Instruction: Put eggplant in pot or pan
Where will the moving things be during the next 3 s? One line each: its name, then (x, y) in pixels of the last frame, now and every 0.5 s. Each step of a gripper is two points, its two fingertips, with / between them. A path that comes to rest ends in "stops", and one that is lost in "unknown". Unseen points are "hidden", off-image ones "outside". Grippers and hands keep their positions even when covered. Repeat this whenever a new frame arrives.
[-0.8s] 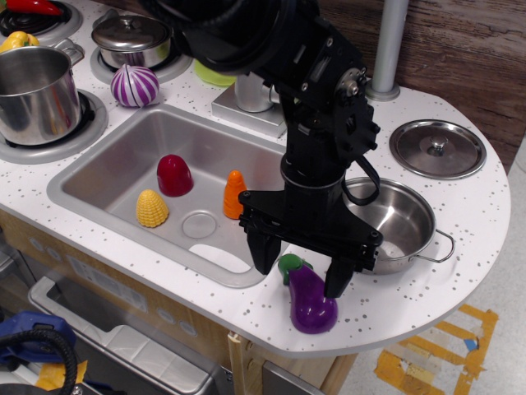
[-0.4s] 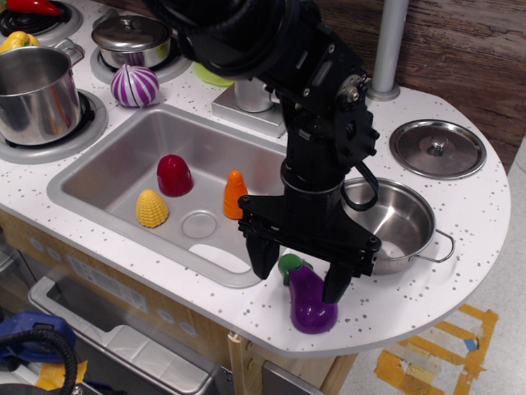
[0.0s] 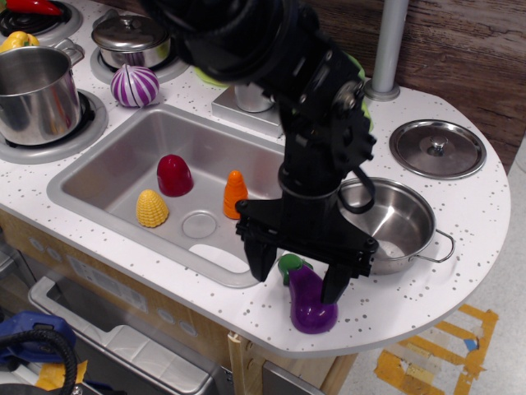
purple toy eggplant: (309, 297) (309, 297) (310, 298) (298, 301) (327, 267) (369, 224) (394, 198)
black robot gripper: (260, 280)/(329, 303) (274, 287)/(342, 307) (286, 291)/(342, 306) (277, 295)/(327, 309) (306, 260)/(357, 276) (349, 216)/(399, 234) (375, 190)/(424, 208)

